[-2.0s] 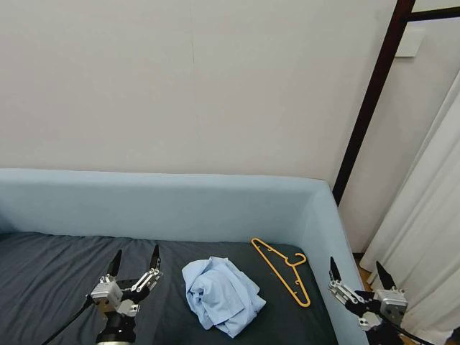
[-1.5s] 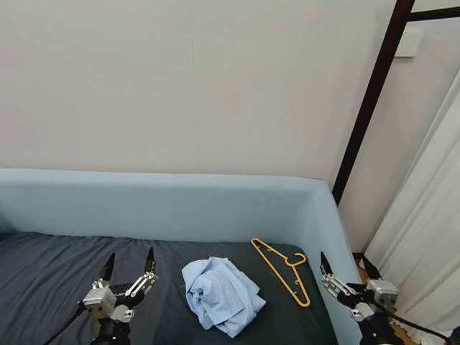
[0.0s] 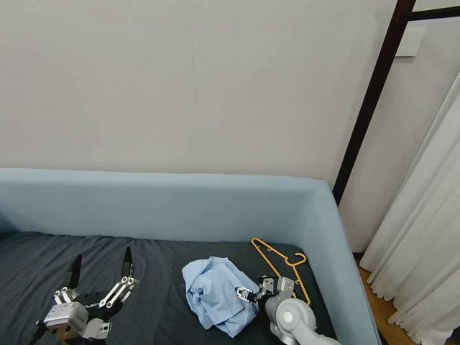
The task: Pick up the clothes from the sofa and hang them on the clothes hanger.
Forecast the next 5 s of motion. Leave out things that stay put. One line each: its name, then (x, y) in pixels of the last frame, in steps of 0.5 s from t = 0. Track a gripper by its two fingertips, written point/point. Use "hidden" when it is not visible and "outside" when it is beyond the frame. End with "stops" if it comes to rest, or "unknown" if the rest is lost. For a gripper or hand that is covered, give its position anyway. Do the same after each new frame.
light blue shirt: (222, 295) (222, 295) (221, 294) (221, 293) (221, 293) (221, 293) (220, 293) (221, 286) (222, 269) (256, 230) (256, 198)
robot's left gripper: (81, 258)/(125, 250) (81, 261)/(125, 252) (81, 259)/(125, 250) (79, 256)/(123, 247) (80, 256)/(122, 247) (80, 256)/(123, 247) (80, 257)/(123, 248) (79, 258)/(122, 248) (78, 256)/(120, 246) (78, 254)/(120, 244) (73, 252)/(116, 243)
robot's right gripper: (257, 297)/(237, 288) (255, 299)/(245, 296) (246, 288)/(246, 288) (243, 212)/(243, 212) (248, 257)/(247, 257) (250, 284)/(240, 281) (248, 290)/(237, 287) (241, 288)/(241, 288) (239, 250)/(239, 250) (254, 164)/(254, 164) (269, 134)/(269, 134)

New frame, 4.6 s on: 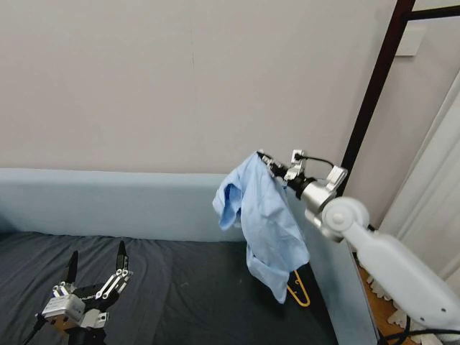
light blue shirt: (264, 221) (254, 192) (244, 286) (243, 289) stops
robot's left gripper: (77, 254)/(119, 244) (73, 253)/(116, 243) (69, 256)/(112, 246) (76, 268)/(116, 259) (58, 274)/(100, 265) (51, 270)/(94, 261) (46, 269)/(89, 260) (43, 268)/(88, 258) (35, 268)/(82, 257) stops
robot's right gripper: (260, 151)/(260, 151) (261, 153)/(261, 153) (246, 289)/(246, 289) (223, 301)/(217, 304) (249, 252)/(235, 250) (242, 296)/(219, 297) (243, 288)/(221, 285) (273, 268)/(256, 255) (273, 276)/(257, 265) (278, 281)/(261, 270) (271, 276)/(261, 270)

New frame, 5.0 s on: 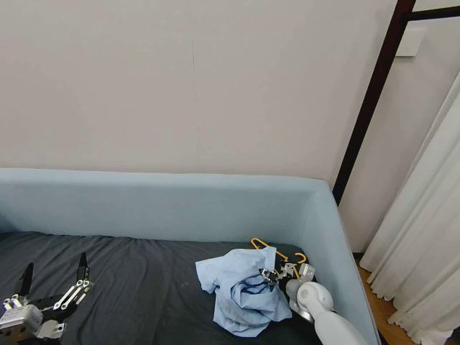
light blue shirt: (244, 291) (244, 290) (251, 267) (267, 212) (263, 207) (243, 274) (238, 276) (233, 278) stops
robot's left gripper: (32, 266)/(81, 256) (34, 266)/(81, 256) (34, 264)/(81, 253) (30, 257)/(77, 245) (33, 260)/(80, 249) (32, 274)/(80, 263) (31, 276)/(79, 265) (36, 275)/(84, 264) (47, 280)/(90, 272) (41, 278)/(86, 269) (39, 279)/(85, 270)
robot's right gripper: (271, 276)/(261, 270) (268, 269)/(268, 269) (265, 215)/(265, 215) (281, 97)/(281, 97) (243, 150)/(243, 150) (207, 268)/(207, 268) (193, 286)/(190, 287) (208, 294)/(190, 298) (263, 294)/(239, 297) (267, 296)/(244, 296) (259, 298)/(248, 298)

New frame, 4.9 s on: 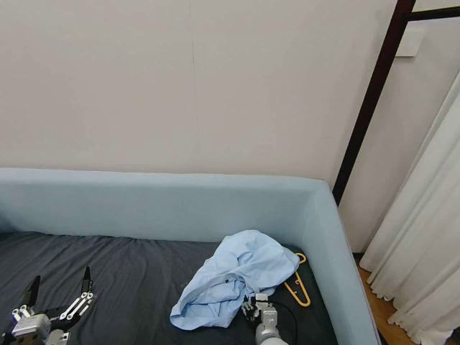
robot's left gripper: (39, 279)/(85, 270) (38, 279)/(84, 270) (66, 289)/(104, 282) (127, 291)/(151, 307) (149, 303)/(169, 318) (161, 309)/(182, 317) (168, 311)/(184, 314) (177, 307)/(182, 308) (171, 312)/(173, 313) (170, 313)/(184, 316) (175, 314)/(185, 316)
robot's right gripper: (262, 297)/(247, 296) (255, 300)/(254, 300) (257, 283)/(257, 283) (255, 275)/(254, 275) (243, 268)/(243, 268) stops

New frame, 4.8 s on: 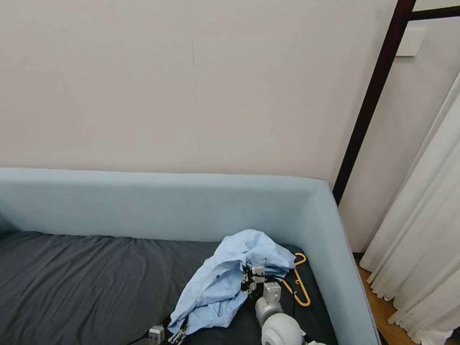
light blue shirt: (229, 279) (229, 279) (218, 271) (207, 266) (195, 262) (184, 257) (202, 231) (208, 256) (205, 290) (201, 292) (201, 292)
robot's left gripper: (172, 315)/(186, 317) (176, 312)/(178, 312) (151, 267)/(151, 267) (126, 159)/(126, 159) (84, 68)/(84, 69) (128, 146)/(129, 146) (111, 123)/(111, 123) (135, 180)/(135, 180) (139, 241)/(139, 241) (136, 238)/(136, 238) (143, 235)/(143, 235)
robot's right gripper: (245, 266)/(244, 266) (245, 266)/(245, 266) (246, 245)/(246, 245) (239, 173)/(239, 173) (253, 104)/(252, 104) (262, 205)/(262, 205) (280, 175)/(280, 175) (251, 205)/(251, 205) (231, 258)/(231, 258) (264, 257)/(251, 258) (294, 261)/(274, 265)

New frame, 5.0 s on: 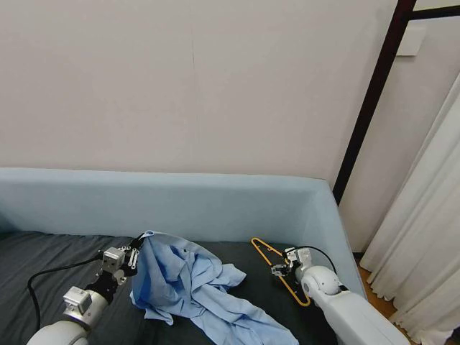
orange clothes hanger: (282, 271) (282, 271) (282, 271) (282, 271) (275, 266) (256, 259) (236, 258) (228, 257) (214, 237) (209, 240) (206, 250)
robot's left gripper: (143, 235)/(143, 235) (144, 233)/(144, 233) (143, 232)/(144, 232) (143, 232)/(143, 232) (143, 231)/(143, 231) (141, 226)/(142, 227) (139, 219)/(139, 219) (148, 221)/(148, 221) (160, 232)/(160, 232) (156, 242)/(156, 242) (170, 239)/(170, 239)
robot's right gripper: (294, 261)/(274, 265) (310, 268)/(290, 270) (306, 275)/(292, 278) (299, 277)/(295, 278) (297, 263)/(296, 263) (290, 239)/(289, 239) (267, 258)/(267, 259) (254, 256)/(254, 257) (245, 241)/(244, 242) (251, 229)/(250, 230) (239, 242)/(238, 243)

